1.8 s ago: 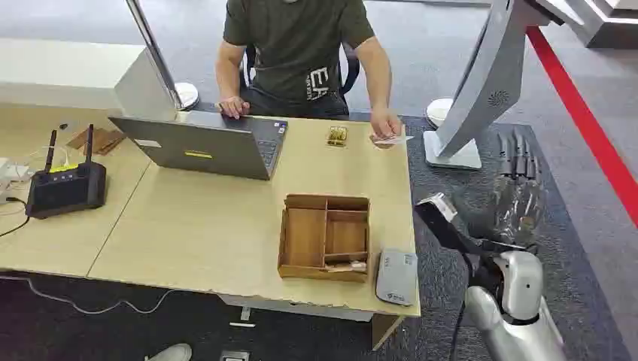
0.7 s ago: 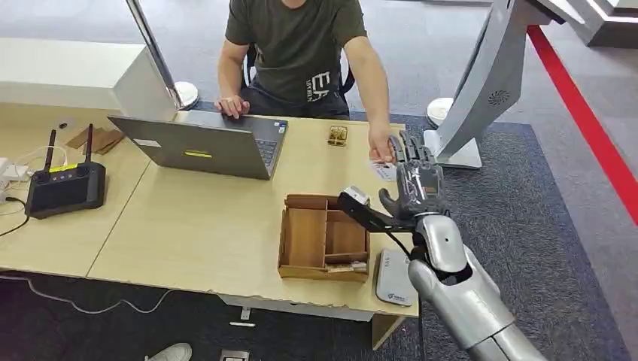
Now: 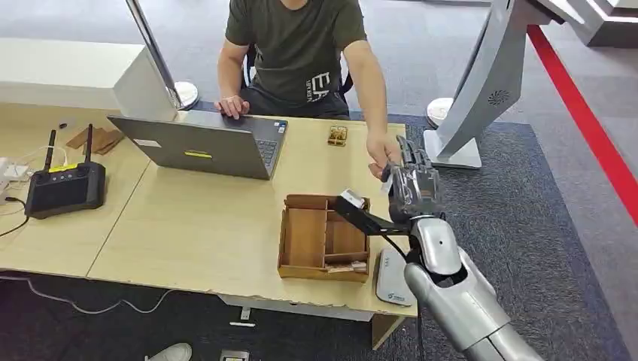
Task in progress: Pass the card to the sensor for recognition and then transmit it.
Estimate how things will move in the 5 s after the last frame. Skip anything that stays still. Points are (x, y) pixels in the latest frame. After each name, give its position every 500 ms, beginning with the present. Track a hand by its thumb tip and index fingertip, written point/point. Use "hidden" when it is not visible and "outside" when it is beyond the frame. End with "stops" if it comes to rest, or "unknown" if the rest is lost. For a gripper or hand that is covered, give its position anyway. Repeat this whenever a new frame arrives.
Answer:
white printed card: (393, 182) (398, 195) (407, 226) (411, 262) (405, 265) (402, 274) (399, 273) (405, 269) (410, 250) (397, 218) (374, 184)
robot hand: (386, 172)/(400, 138) (391, 184)/(411, 148) (399, 215)/(420, 177) (404, 254)/(423, 216) (400, 258)/(416, 219) (400, 265)/(412, 231) (395, 267)/(406, 235) (401, 262)/(414, 230) (403, 241)/(418, 202) (387, 209)/(402, 169) (364, 176)/(378, 139)
human hand on the right: (385, 168)/(375, 175) (371, 156)/(373, 162) (364, 152)/(371, 159) (363, 154)/(370, 161) (362, 154)/(369, 162) (362, 154)/(369, 162) (362, 154)/(369, 162) (362, 154)/(369, 162) (362, 154)/(369, 162) (350, 152)/(360, 161) (331, 150)/(345, 161)

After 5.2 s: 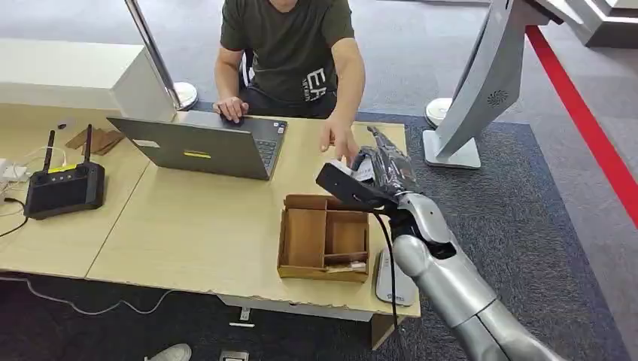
white printed card: (365, 171) (352, 169) (337, 118) (356, 131) (358, 133) (363, 136) stops
robot hand: (355, 163)/(369, 128) (346, 163)/(361, 130) (357, 184)/(360, 124) (363, 234)/(380, 165) (339, 275)/(338, 210) (323, 304)/(309, 244) (331, 301)/(321, 244) (335, 300)/(326, 245) (336, 295)/(328, 241) (337, 292)/(330, 238) (337, 282)/(332, 246)
human hand on the right: (323, 150)/(339, 161) (335, 157)/(342, 168) (337, 112)/(333, 118) (355, 123)/(362, 126) (352, 125)/(360, 134) (357, 143)/(364, 157) (357, 141)/(362, 156) stops

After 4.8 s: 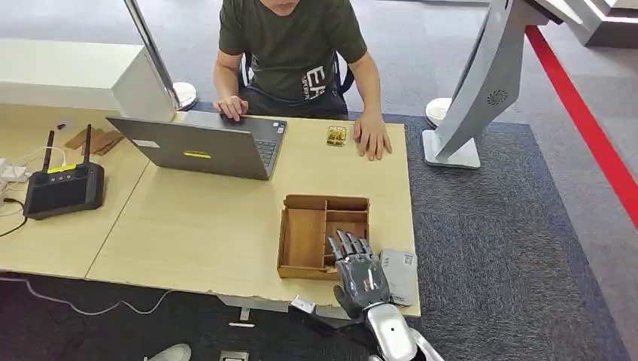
tan card: (344, 265) (346, 271) (355, 253) (361, 236) (360, 222) hidden hidden hidden hidden (315, 109) (353, 108)
brown compartment box: (324, 237) (325, 246) (326, 251) stops
robot hand: (337, 287)/(330, 237) (338, 274)/(334, 259) (349, 257)/(344, 237) (355, 241)/(350, 221) (354, 226)/(350, 205) (340, 191)/(336, 170) (327, 164)/(321, 143) (324, 170)/(318, 147) (323, 175)/(319, 143) (345, 182)/(344, 130) (421, 182)/(439, 142)
human hand on the right: (355, 138)/(362, 155) (355, 138)/(362, 155) (355, 138)/(362, 155) (355, 138)/(362, 155) (355, 138)/(362, 155) (352, 130)/(360, 144) (334, 134)/(346, 142) (305, 157)/(320, 163) (307, 146)/(314, 164) (316, 105)/(317, 119) (347, 106)/(356, 109)

